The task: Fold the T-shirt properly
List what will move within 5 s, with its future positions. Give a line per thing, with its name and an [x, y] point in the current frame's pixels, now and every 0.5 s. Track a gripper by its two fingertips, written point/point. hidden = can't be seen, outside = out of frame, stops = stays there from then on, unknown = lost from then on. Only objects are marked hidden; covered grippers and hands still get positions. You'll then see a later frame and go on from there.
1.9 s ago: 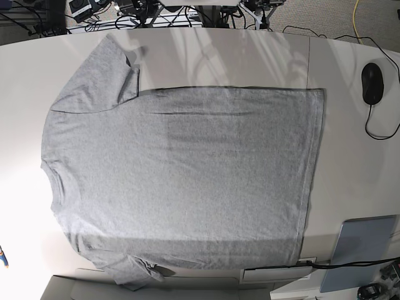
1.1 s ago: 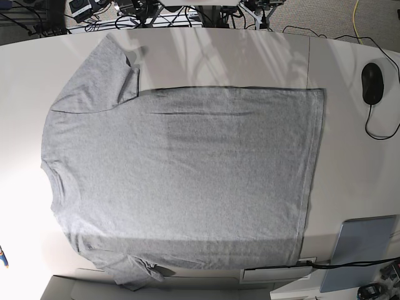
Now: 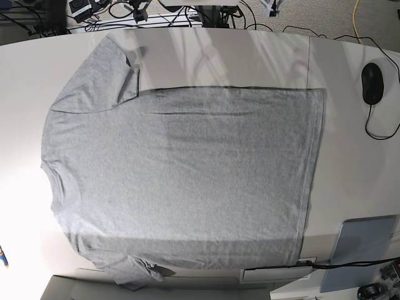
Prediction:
robot's left gripper: outside outside [300, 2]/[297, 1] [309, 59]/[297, 46] [314, 90]/[304, 77] [308, 103]/[301, 90] [314, 109]/[310, 101] [311, 102]/[311, 101] [311, 102]/[310, 101] [311, 102]/[310, 101] [314, 105]/[313, 103]
robot's right gripper: outside outside outside [34, 52]/[32, 53] [47, 54]/[33, 66] [43, 65]/[29, 77] [46, 64]/[35, 78] [45, 66]/[37, 82] [68, 65]/[63, 80] [83, 85]/[80, 99] [74, 92]/[73, 93]

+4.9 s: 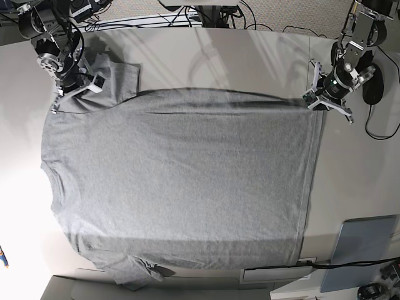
grey T-shirt: [174, 172] [175, 152] [172, 133] [171, 133] [171, 144] [171, 154] [171, 161] [171, 165] stops
robot's left gripper: [312, 105]/[311, 103] [316, 75]/[315, 74] [308, 42]/[308, 40] [314, 41]/[313, 40] [318, 77]/[317, 75] [303, 105]/[302, 104] [310, 121]/[308, 120] [306, 133]/[305, 132] [309, 150]/[308, 149] [309, 150]/[308, 149] [312, 150]/[302, 145]
robot's right gripper: [75, 92]/[75, 94] [68, 74]/[67, 75] [65, 45]/[65, 46] [56, 46]/[56, 48] [63, 95]/[62, 97] [60, 116]/[60, 117] [51, 126]/[50, 127] [52, 134]/[51, 135] [50, 130]/[49, 131] [48, 131]/[47, 132] [44, 132]/[33, 137]

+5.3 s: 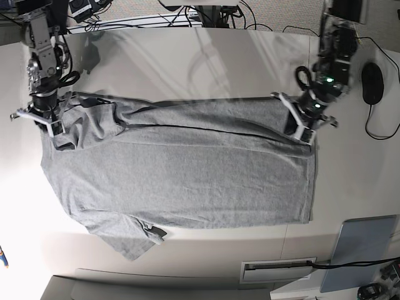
grey T-shirt: [171, 166] [169, 165] [171, 133] [175, 106] [185, 103] [185, 103] [185, 103] [185, 103] [186, 103] [189, 103] [190, 103]
robot's left gripper: [291, 136]/[290, 135] [290, 126]/[289, 125] [296, 83]/[295, 83] [305, 55]/[304, 55] [317, 108]/[309, 104] [333, 151]/[321, 149] [339, 165]/[328, 165] [322, 161]/[316, 161] [321, 160]/[320, 160] stops
robot's right gripper: [45, 127]/[45, 127] [45, 105]/[45, 105] [42, 76]/[42, 76] [40, 51]/[40, 51] [17, 108]/[16, 108] [42, 139]/[25, 141] [64, 133]/[48, 136] [66, 134]/[49, 138] [84, 165]/[69, 169] [105, 176]/[92, 178] [100, 175]/[99, 176]

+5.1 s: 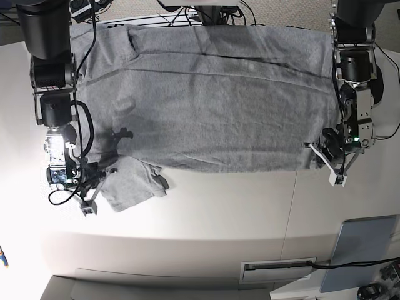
grey T-shirt: [190, 103] [191, 91] [191, 75] [188, 69] [186, 66] stops
robot's left gripper: [322, 161]/[321, 161] [321, 141]/[320, 140] [329, 115]/[328, 115] [326, 106]/[324, 106] [325, 104]/[323, 103] [332, 125]/[330, 125] [331, 89]/[329, 89] [332, 81]/[330, 80] [332, 80]/[330, 80] [340, 85]/[322, 81] [331, 72]/[315, 71]
robot's right gripper: [100, 178]/[99, 179] [74, 159]/[73, 160] [58, 115]/[57, 115] [57, 81]/[56, 82] [54, 64]/[53, 65] [54, 63]/[53, 64] [54, 63]/[53, 64] [53, 60]/[52, 60] [57, 58]/[53, 59] [60, 64]/[46, 69] [61, 67]/[47, 72]

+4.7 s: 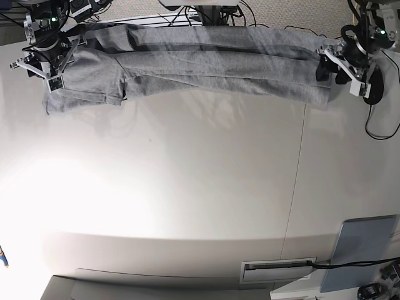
grey T-shirt: [186, 64] [185, 64] [186, 65] [186, 66] [185, 66] [186, 66] [186, 66] [186, 66] [186, 66] [187, 67] [195, 68]
robot's left gripper: [339, 83]/[321, 81] [321, 73]/[312, 72] [335, 83]/[322, 83] [330, 84]/[314, 83] [320, 83]/[307, 81] [338, 89]/[324, 87] [339, 89]/[325, 88] [326, 85]/[314, 83] [322, 84]/[314, 82] [319, 81]/[314, 80] [345, 99]/[343, 99]

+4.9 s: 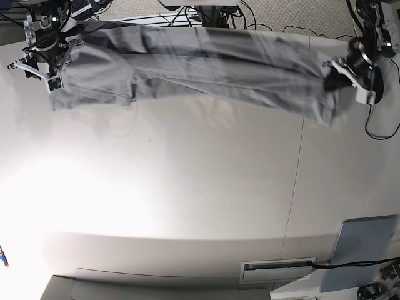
grey T-shirt: [192, 67] [208, 71] [190, 66] [182, 65] [182, 66] [182, 66] [182, 66] [182, 66] [182, 66] [168, 68] [145, 73]
robot's left gripper: [333, 92]/[331, 92] [353, 110]/[350, 110] [289, 80]/[286, 79] [231, 69]/[228, 68] [235, 73]/[220, 67] [235, 78]/[217, 69] [248, 85]/[229, 76] [246, 87]/[227, 78] [245, 91]/[226, 82] stops
robot's right gripper: [56, 67]/[42, 72] [56, 67]/[42, 72] [57, 68]/[43, 73] [57, 69]/[43, 74] [57, 69]/[43, 74] [61, 75]/[46, 80] [53, 82]/[38, 85] [57, 46]/[47, 47] [85, 54]/[72, 55] [120, 64]/[108, 65] [106, 74]/[104, 74]

